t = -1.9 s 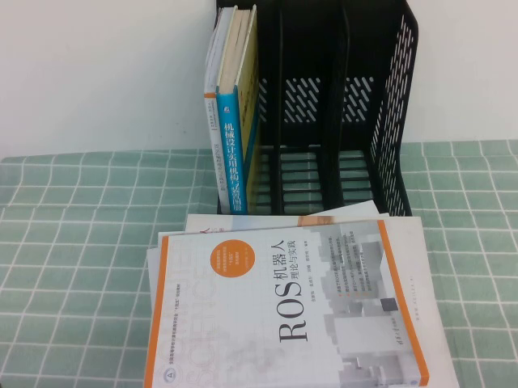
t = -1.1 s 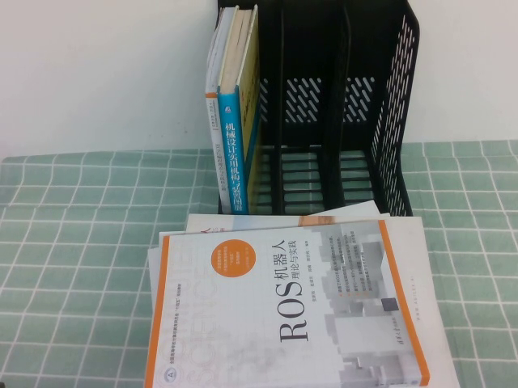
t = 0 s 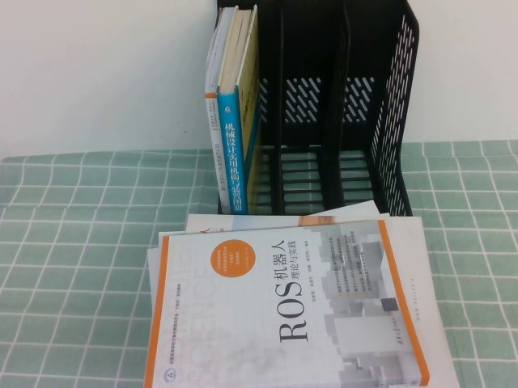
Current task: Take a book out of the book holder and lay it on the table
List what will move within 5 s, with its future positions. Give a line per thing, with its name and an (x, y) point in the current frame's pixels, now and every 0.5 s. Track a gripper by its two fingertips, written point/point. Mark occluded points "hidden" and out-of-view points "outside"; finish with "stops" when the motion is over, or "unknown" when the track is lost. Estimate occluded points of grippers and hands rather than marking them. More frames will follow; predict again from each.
yellow and blue hardcover book: (240, 112) (240, 112) (240, 112) (240, 112) (243, 111) (252, 111) (257, 110) (245, 111) (239, 111) (243, 110) (249, 110)
thin white book with orange trim: (220, 112) (220, 112) (220, 112) (220, 112) (224, 111) (234, 111) (239, 110) (226, 111) (220, 112) (223, 111) (230, 111)
robot's left gripper: outside outside (8, 227)/(9, 227) (177, 146)/(177, 146) (215, 127)/(215, 127) (229, 120)/(229, 120) (237, 114)/(237, 114) (255, 124)/(255, 124) (265, 128)/(265, 128) (215, 134)/(215, 134) (228, 127)/(228, 127)
robot's right gripper: outside outside outside (496, 167)/(496, 167) (309, 155)/(309, 155) (248, 168)/(271, 140) (257, 145)/(284, 125) (224, 149)/(254, 124) (230, 156)/(260, 130) (231, 154)/(262, 131) (234, 168)/(265, 148)

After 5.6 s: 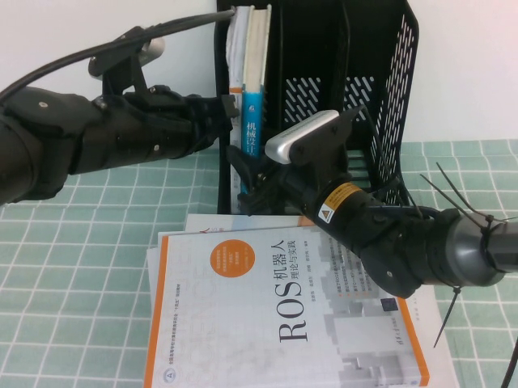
yellow and blue hardcover book: (255, 109) (259, 109) (263, 109) (267, 108) (269, 108) (273, 108) (277, 108) (287, 100) (299, 90) (311, 81) (344, 65)
thin white book with orange trim: (237, 110) (241, 110) (244, 110) (247, 110) (247, 110) (249, 110) (251, 111) (248, 111) (243, 111) (238, 111) (261, 112)
robot's left gripper: (236, 122)/(236, 122) (250, 132)/(250, 132) (238, 119)/(238, 119) (275, 110)/(275, 109) (265, 99)/(265, 99) (252, 110)/(252, 110) (252, 111)/(253, 111) (263, 120)/(263, 120) (251, 74)/(251, 74) (246, 34)/(246, 34) outside
robot's right gripper: (233, 151)/(262, 135) (240, 151)/(263, 139) (268, 147)/(289, 139) (248, 160)/(276, 144) (253, 155)/(278, 141) (268, 148)/(293, 136) (270, 147)/(291, 136) (275, 133)/(296, 120) (276, 114)/(298, 99) outside outside

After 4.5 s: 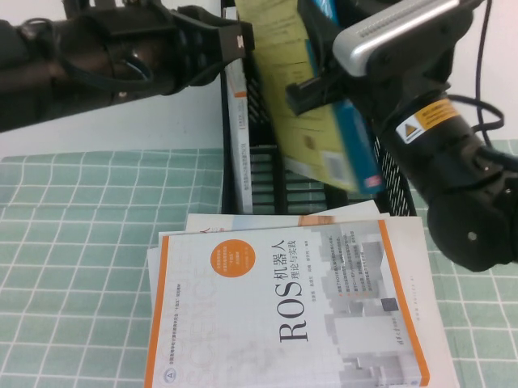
yellow and blue hardcover book: (311, 81) (344, 65) (332, 65) (312, 87) (287, 144) (292, 210) (297, 265) (295, 282) (294, 289) stops
thin white book with orange trim: (238, 111) (261, 112) (251, 112) (264, 113) stops
robot's left gripper: (246, 34)/(246, 34) outside outside (164, 9)/(164, 9) (65, 104)/(65, 104) (56, 145)/(56, 145) (59, 155)/(59, 155) (63, 189)/(63, 189) (0, 84)/(0, 84) (10, 184)/(10, 185) outside
robot's right gripper: outside outside outside outside (228, 125)/(232, 96) (247, 227)/(244, 202) (253, 335)/(249, 308) outside/(226, 352) (195, 73)/(196, 71) outside outside

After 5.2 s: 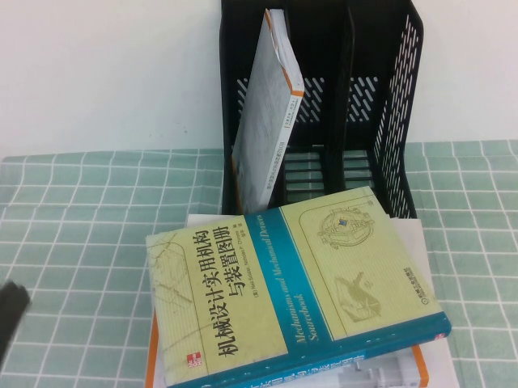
robot's left gripper: (29, 292)/(29, 293) (45, 313)/(45, 313) (53, 323)/(53, 323) (55, 325)/(55, 325) (2, 319)/(2, 319) outside outside outside outside stops

